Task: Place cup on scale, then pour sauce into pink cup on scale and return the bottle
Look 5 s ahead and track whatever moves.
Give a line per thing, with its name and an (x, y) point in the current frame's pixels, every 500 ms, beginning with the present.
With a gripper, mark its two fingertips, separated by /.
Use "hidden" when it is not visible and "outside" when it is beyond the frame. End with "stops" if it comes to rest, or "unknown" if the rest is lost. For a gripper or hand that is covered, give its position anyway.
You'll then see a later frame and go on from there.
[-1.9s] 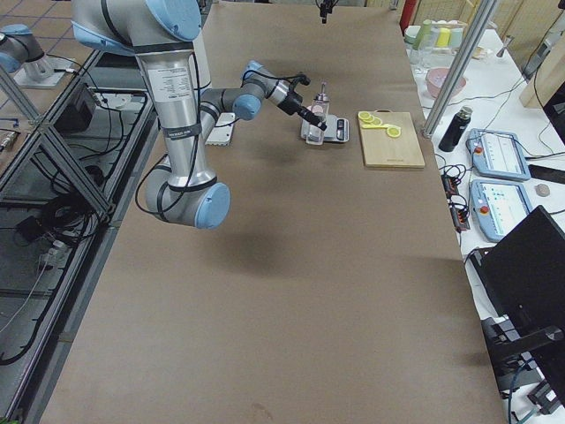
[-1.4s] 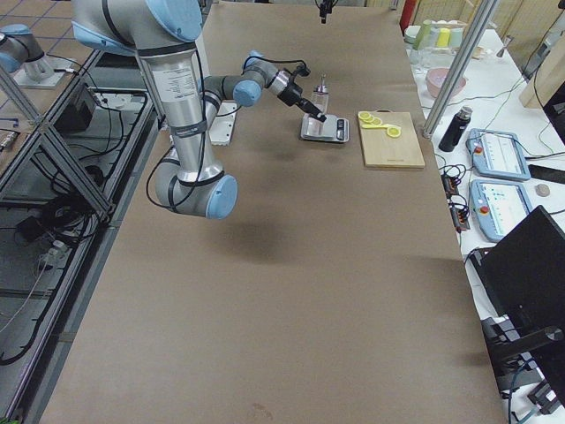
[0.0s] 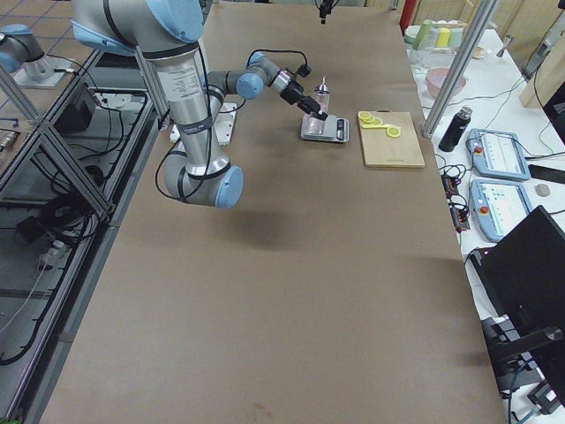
clear glass sauce bottle with metal spout: (319, 111) (319, 112) (320, 112) (322, 113) (323, 113) (325, 115) (326, 117) (326, 119) (324, 121) stops
robot's right gripper: (322, 120)/(327, 119) (323, 122)/(327, 120) (324, 122)/(328, 120) (326, 124)/(330, 120) (328, 126)/(332, 121) (329, 127)/(334, 122) (331, 129)/(335, 123) (329, 131)/(333, 124) (325, 133)/(329, 126) stops

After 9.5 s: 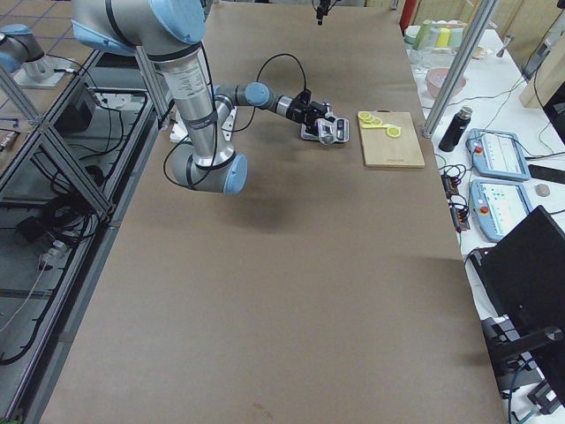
clear glass sauce bottle with metal spout: (327, 125) (326, 123) (326, 122) (325, 119) (322, 116) (319, 116) (316, 116) (314, 118) (316, 127) (317, 137) (319, 145)
robot's right gripper: (332, 134)/(335, 123) (332, 134)/(335, 123) (333, 133)/(336, 121) (334, 132)/(336, 120) (331, 128)/(333, 116) (325, 126)/(328, 116) (319, 128)/(323, 121) (318, 128)/(322, 123) (317, 135)/(321, 133) (318, 145)/(324, 147) (320, 151)/(325, 154)

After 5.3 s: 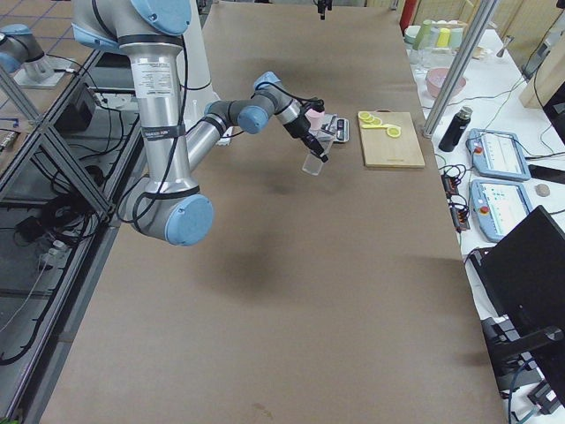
clear glass sauce bottle with metal spout: (320, 150) (318, 161) (317, 171) (316, 180) (314, 187) (313, 194) (313, 199) (314, 203) (315, 207) (314, 209) (313, 212)
robot's right gripper: (320, 157)/(326, 162) (318, 168)/(324, 175) (318, 175)/(324, 184) (318, 189)/(323, 199) (315, 195)/(320, 207) (315, 197)/(319, 210) (318, 199)/(321, 213) (319, 205)/(322, 219) (320, 207)/(323, 221) (319, 210)/(322, 224) (317, 212)/(320, 226)

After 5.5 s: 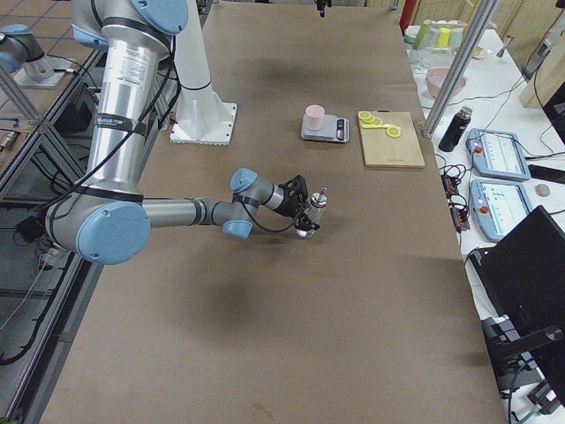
robot's right gripper: (316, 215)/(319, 228) (315, 215)/(318, 229) (315, 214)/(318, 228) (317, 212)/(321, 226) (318, 213)/(321, 227) (317, 215)/(321, 228) (315, 211)/(320, 230) (314, 211)/(319, 231) (309, 214)/(314, 234) (306, 214)/(311, 235) (301, 211)/(306, 232)

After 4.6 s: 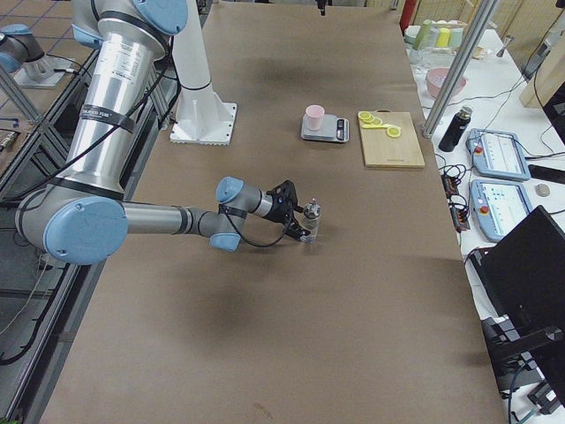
robot's right gripper: (305, 213)/(309, 234) (299, 211)/(304, 232) (296, 213)/(301, 235) (293, 215)/(298, 237) (288, 210)/(293, 233) (289, 203)/(294, 227) (290, 201)/(294, 226) (305, 199)/(309, 224) (314, 182)/(318, 207) (313, 184)/(317, 207) (320, 187)/(322, 212)

